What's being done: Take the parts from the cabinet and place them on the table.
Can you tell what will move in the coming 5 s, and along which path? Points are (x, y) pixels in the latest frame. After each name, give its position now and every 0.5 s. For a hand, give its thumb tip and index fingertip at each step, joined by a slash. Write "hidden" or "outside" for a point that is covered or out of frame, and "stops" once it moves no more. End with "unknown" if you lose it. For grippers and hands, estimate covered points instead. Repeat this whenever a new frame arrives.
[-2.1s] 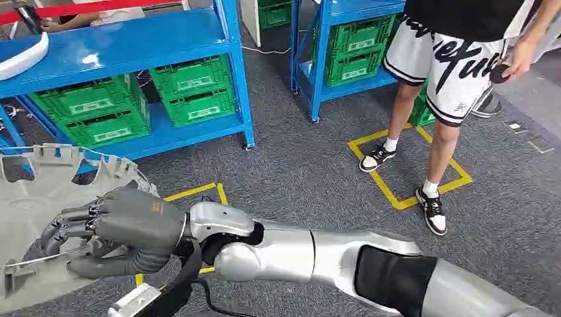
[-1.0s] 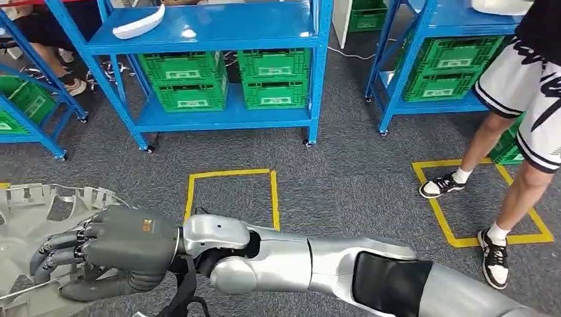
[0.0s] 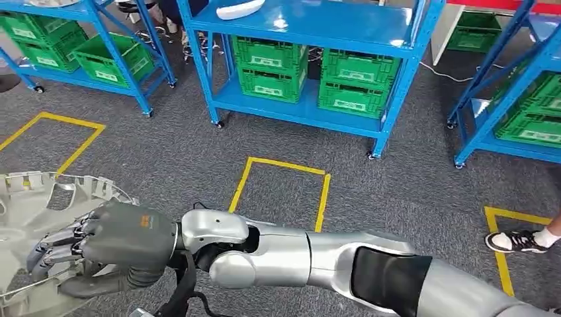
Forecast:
gray plastic wheel cover: (13, 251) (8, 264) (8, 265) (10, 263) (11, 263) (13, 262) (14, 257) (12, 261) (16, 251) (21, 245) (22, 246)
five-fingered robot hand: (59, 288)/(34, 278) (60, 287)/(36, 278) (64, 284)/(39, 274) (68, 279)/(44, 270) (68, 278)/(45, 270) (68, 279)/(44, 271) (69, 276)/(45, 268) (68, 274)/(45, 266) (71, 270)/(47, 261) (74, 265)/(51, 256) (76, 262)/(55, 253)

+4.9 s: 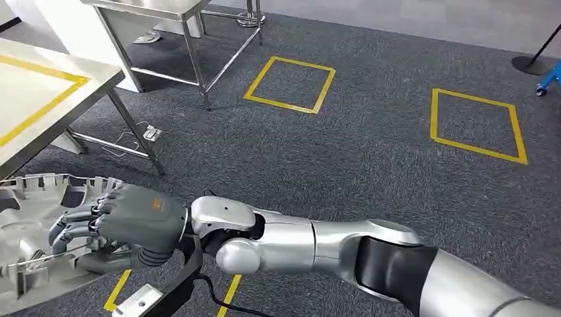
gray plastic wheel cover: (23, 245) (20, 248) (18, 239) (18, 232) (22, 226) (23, 221) (21, 213) (18, 213) (18, 209) (26, 196) (18, 213)
five-fingered robot hand: (76, 262)/(55, 253) (76, 261)/(55, 251) (82, 252)/(63, 242) (80, 248)/(61, 237) (83, 248)/(65, 236) (82, 244)/(64, 234) (80, 234)/(63, 222) (77, 231)/(60, 219) stops

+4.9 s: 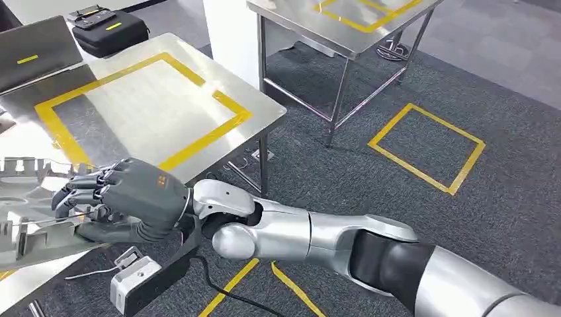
gray plastic wheel cover: (16, 215) (25, 205) (25, 200) (35, 193) (46, 186) (43, 195) (52, 187) (62, 176) (103, 164) (165, 149) (228, 135)
five-fingered robot hand: (76, 230)/(58, 218) (78, 232)/(60, 220) (78, 232)/(60, 221) (85, 226)/(68, 215) (92, 221)/(76, 210) (96, 218)/(81, 206) (96, 216)/(82, 204) (108, 198)/(96, 186) (135, 172)/(124, 156) (169, 144)/(160, 122) (203, 115)/(195, 87)

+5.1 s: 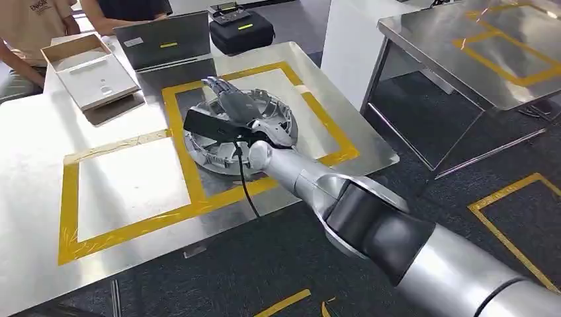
gray plastic wheel cover: (240, 132) (233, 131) (223, 122) (231, 109) (214, 97) (215, 89) (216, 77) (222, 66) (206, 56) (206, 42) (201, 42)
five-fingered robot hand: (210, 109)/(202, 81) (195, 73)/(180, 23) (189, 63)/(174, 8) (203, 70)/(190, 14) (224, 81)/(216, 32) (273, 122)/(277, 89) (316, 165)/(321, 144) outside outside outside outside

